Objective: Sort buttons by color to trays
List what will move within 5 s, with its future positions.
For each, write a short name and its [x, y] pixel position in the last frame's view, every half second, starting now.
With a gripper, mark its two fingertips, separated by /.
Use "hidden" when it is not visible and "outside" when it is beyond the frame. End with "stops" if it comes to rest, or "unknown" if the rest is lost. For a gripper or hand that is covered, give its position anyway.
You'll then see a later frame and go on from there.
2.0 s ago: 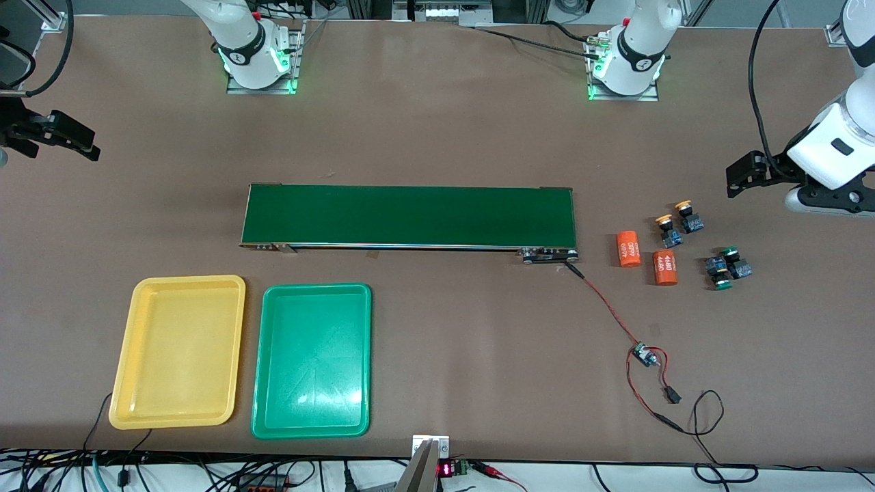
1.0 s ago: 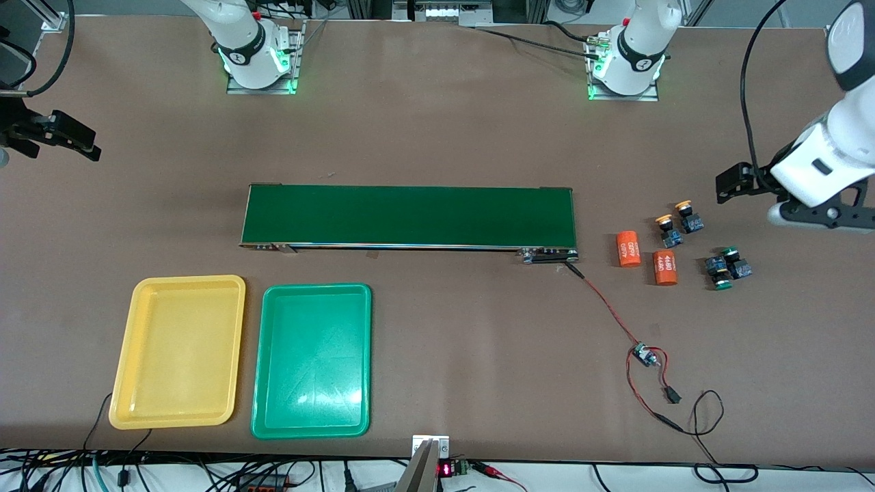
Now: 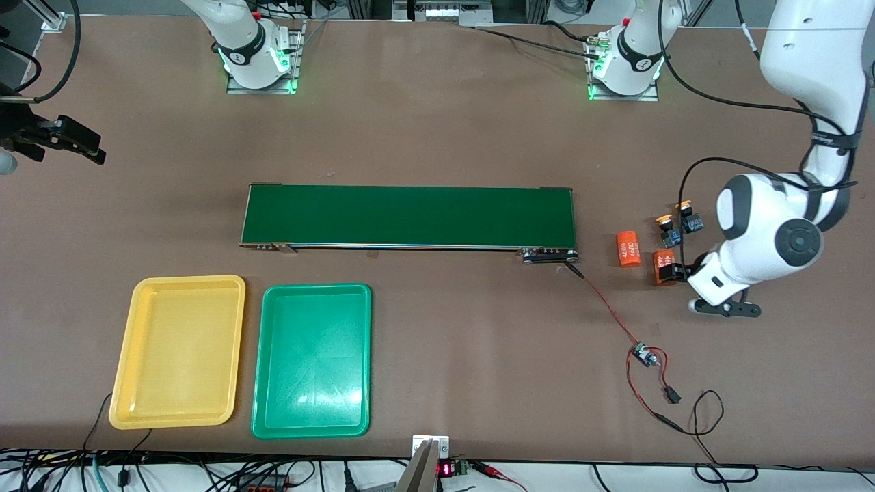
orange cylinder: [664, 267] [665, 267] [668, 262] [658, 230] hidden [537, 223] [536, 213] [530, 205] [522, 204] [516, 214] [508, 218]
robot's left gripper: [664, 280]/[702, 283] [651, 273]/[685, 277] [661, 276]/[680, 279] [618, 228]/[638, 237] [564, 216]/[574, 234] [549, 218]/[552, 237] [543, 206]/[548, 242] [593, 223]/[615, 255] [653, 257]/[695, 263] [703, 286]/[743, 280] [704, 283]/[739, 276]
robot's right gripper: [44, 156]/[100, 159] [46, 159]/[102, 162] [44, 159]/[100, 162] [45, 160]/[101, 164] [48, 167]/[103, 170] [65, 167]/[119, 168] [59, 168]/[113, 169] [50, 176]/[103, 178] stops

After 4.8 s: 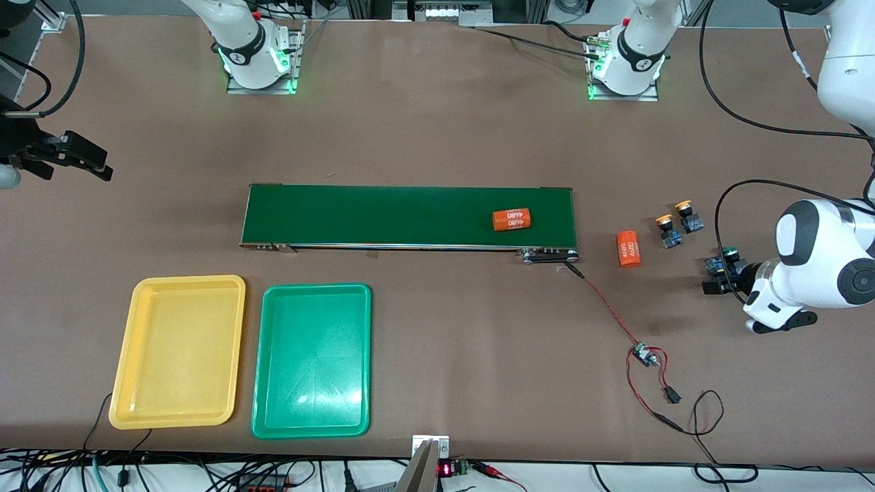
orange cylinder: [511, 219] [503, 216] [494, 213] [485, 212] [476, 212] [468, 212] [460, 213] [451, 213] [443, 213] [435, 213] [427, 213]
green push button: [718, 272] [715, 272] [704, 267] [672, 255] [599, 229] [546, 215] [531, 214] [525, 215] [517, 215] [509, 215] [501, 215]
robot's left gripper: [705, 285]/[741, 278] [700, 278]/[724, 273] [702, 276]/[714, 273] [665, 251]/[679, 251] [587, 230]/[601, 232] [532, 216]/[545, 217] [531, 215]/[566, 217] [572, 220]/[615, 218] [643, 245]/[688, 238] [704, 263]/[746, 254] [722, 273]/[758, 266]

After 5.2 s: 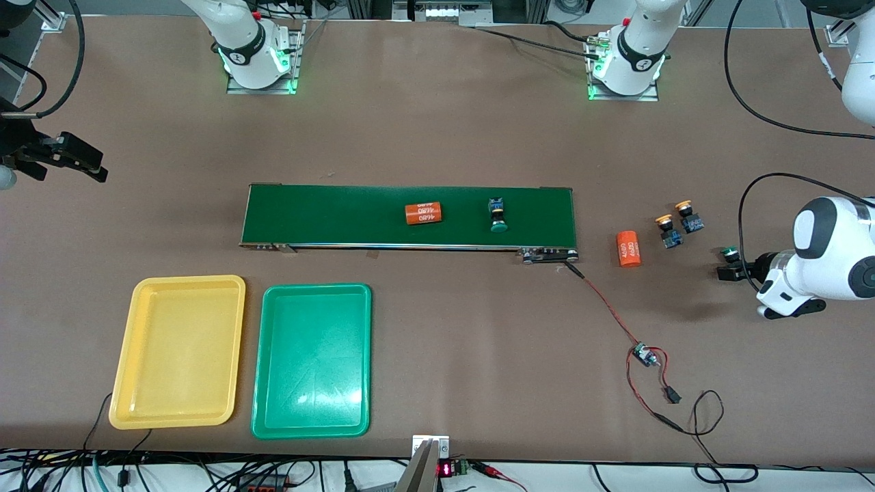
orange cylinder: [422, 213] [415, 213] [406, 213] [397, 213] [388, 212] [380, 212] [372, 212] [365, 212] hidden [346, 213] [340, 212]
orange cylinder: [628, 247] [628, 247] [628, 247] [628, 247] [628, 247] [628, 247] hidden [628, 247] [628, 247] [626, 246] [610, 236]
green push button: [496, 215] [489, 215] [479, 215] [471, 215] [462, 215] [454, 215] [446, 215] [439, 215] [431, 215] [424, 213] [417, 213]
green push button: [736, 262] [729, 262] [675, 243] [567, 213] [536, 214] [529, 217] [521, 217] [514, 217] [506, 217] [499, 217] [491, 217]
robot's left gripper: [720, 271]/[755, 264] [722, 270]/[738, 267] [680, 252]/[697, 252] [550, 216]/[566, 218] [528, 219]/[551, 222] [546, 220]/[585, 223] [605, 234]/[647, 235] [617, 250]/[655, 252] [614, 248]/[647, 249] [614, 248]/[633, 250] [598, 238]/[618, 244]
robot's right gripper: [46, 175]/[102, 177] [44, 175]/[100, 178] [44, 175]/[100, 178] [42, 175]/[98, 178] [45, 178]/[100, 181] [47, 177]/[101, 180] [160, 206]/[208, 204] [255, 227]/[300, 221] [339, 226]/[380, 222] [377, 213]/[416, 209] [384, 218]/[421, 216]

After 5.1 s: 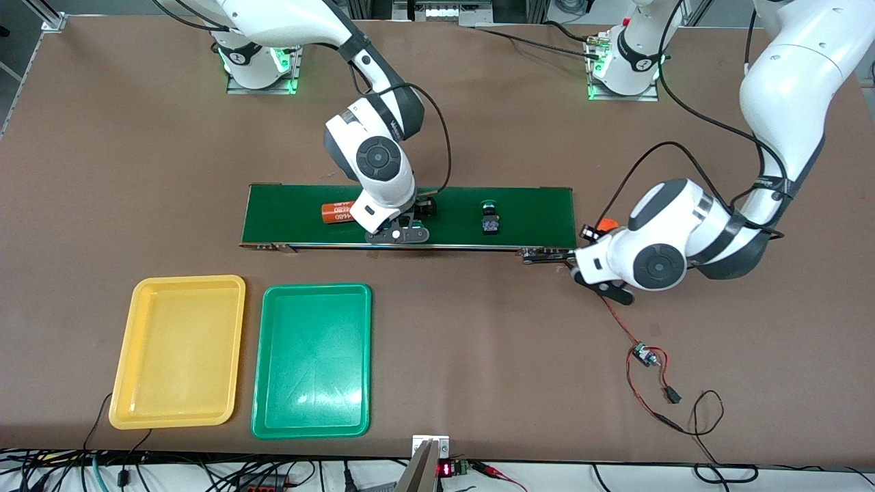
orange cylinder: [339, 212] [333, 212] [326, 211] [318, 211] [310, 211] [303, 210] [294, 210] [283, 210] [274, 210] [266, 210] [258, 212]
orange cylinder: [606, 234] hidden hidden hidden [522, 212] [514, 210] [506, 210] [498, 210] [489, 210] [482, 210] [473, 210]
green push button: [416, 213] hidden hidden hidden [301, 309] stops
green push button: [489, 217] [482, 217] [474, 217] [466, 217] [458, 217] [449, 217] [440, 217] [433, 217] hidden hidden hidden
yellow push button: hidden hidden hidden hidden hidden hidden [669, 231] [669, 231] [669, 231] [667, 234] [643, 231]
robot's left gripper: [593, 235]/[612, 243] [555, 213]/[564, 231] [541, 207]/[545, 228] [551, 208]/[561, 244] [583, 226]/[614, 254] [615, 248]/[656, 260] [669, 261]/[713, 260] [672, 246]/[709, 240] [652, 236]/[683, 228] [659, 236]/[671, 233] [640, 238]/[653, 237]
robot's right gripper: [385, 218]/[421, 217] [398, 220]/[417, 220] [395, 235]/[409, 236] [327, 293]/[341, 296] [291, 312]/[305, 312] [282, 322]/[303, 321] [280, 291]/[322, 294] [373, 224]/[414, 229] [402, 195]/[440, 202] [387, 212]/[424, 217] [392, 214]/[422, 218]

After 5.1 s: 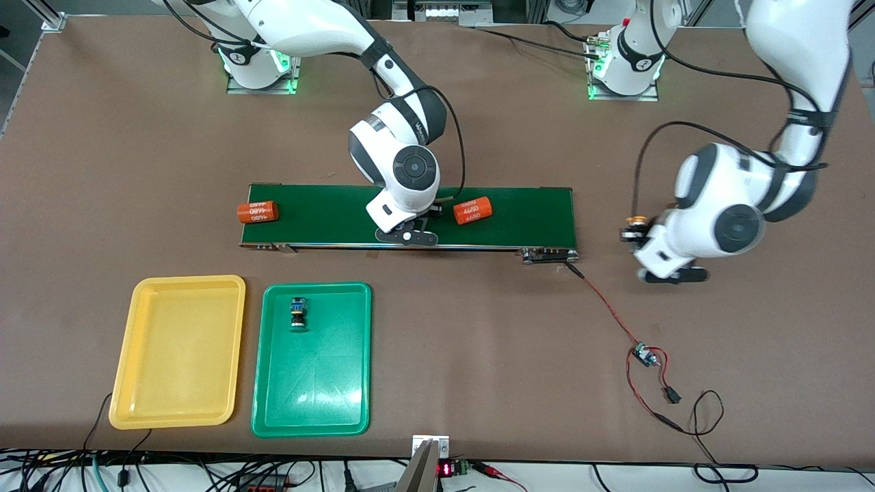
orange cylinder: [257, 212] [249, 216] [240, 219] [229, 227] [218, 235] [207, 243] [206, 243] [206, 243] hidden [206, 243] [206, 243]
orange cylinder: [472, 210] [465, 210] [456, 210] [448, 210] [439, 210] [431, 210] [422, 210] [414, 210] [405, 210] [396, 210] [388, 210]
yellow push button: [638, 231] [550, 202] [530, 209] [521, 210] [512, 211] [503, 212] [495, 212] [486, 212] [477, 212] [469, 212] [460, 212]
yellow push button: hidden [688, 216] [688, 216] [688, 216] [688, 216] [688, 216] [689, 215] [690, 215] [673, 211] [612, 213] [552, 215]
robot's left gripper: [624, 235]/[638, 235] [539, 205]/[552, 205] [522, 211]/[534, 212] [525, 221]/[560, 222] [621, 242]/[657, 232] [690, 237]/[729, 231] [676, 229]/[711, 224] [680, 222]/[701, 218] [677, 215]/[694, 213] [602, 215]/[617, 213] [536, 223]/[551, 223]
robot's right gripper: [394, 214]/[421, 218] [389, 228]/[405, 231] [340, 264]/[357, 268] [326, 295]/[342, 297] [322, 325]/[337, 327] [317, 322]/[346, 325] [287, 315]/[328, 321] [257, 297]/[300, 305] [232, 262]/[277, 267] [308, 222]/[351, 220] [338, 206]/[380, 206]

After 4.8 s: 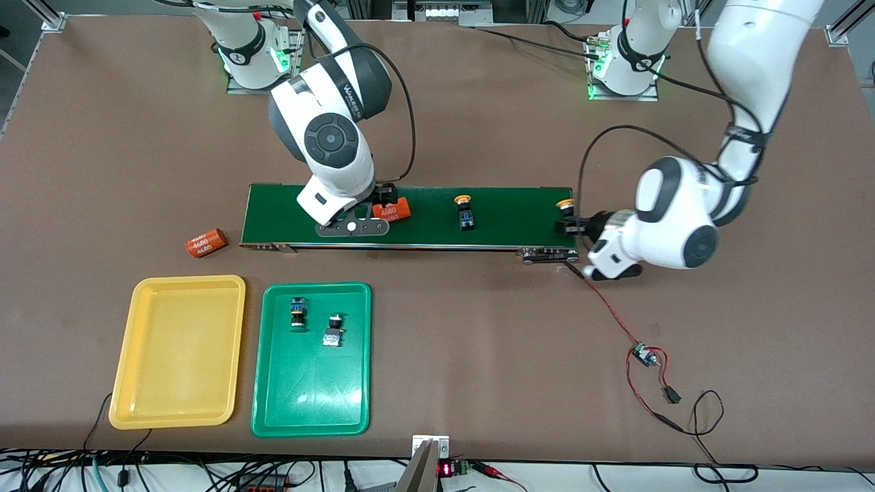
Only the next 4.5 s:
orange cylinder: [391, 210] [383, 211] [374, 212] [364, 212] [355, 211] [346, 210] [337, 210] [330, 210] [321, 210] [312, 210]
yellow push button: [463, 212] [455, 212] [447, 212] [437, 212] [431, 211] [425, 210] [419, 221] [356, 261] [259, 290] [206, 297]
yellow push button: [567, 216] [532, 213] [523, 213] [514, 213] [504, 213] [495, 213] [487, 213] [479, 213] [470, 213] [462, 213]
robot's left gripper: [557, 223]/[572, 222] [524, 218]/[542, 218] [529, 225]/[565, 227] [623, 242]/[669, 245] [697, 176]/[754, 180] [712, 172]/[769, 175] stops
robot's right gripper: [338, 205]/[380, 205] [338, 206]/[379, 206] [339, 208]/[380, 208] [365, 205]/[404, 209] [396, 201]/[433, 208] [402, 210]/[438, 217] [411, 229]/[423, 233] [355, 272]/[367, 277] [245, 305]/[259, 306] [191, 308]/[205, 308]

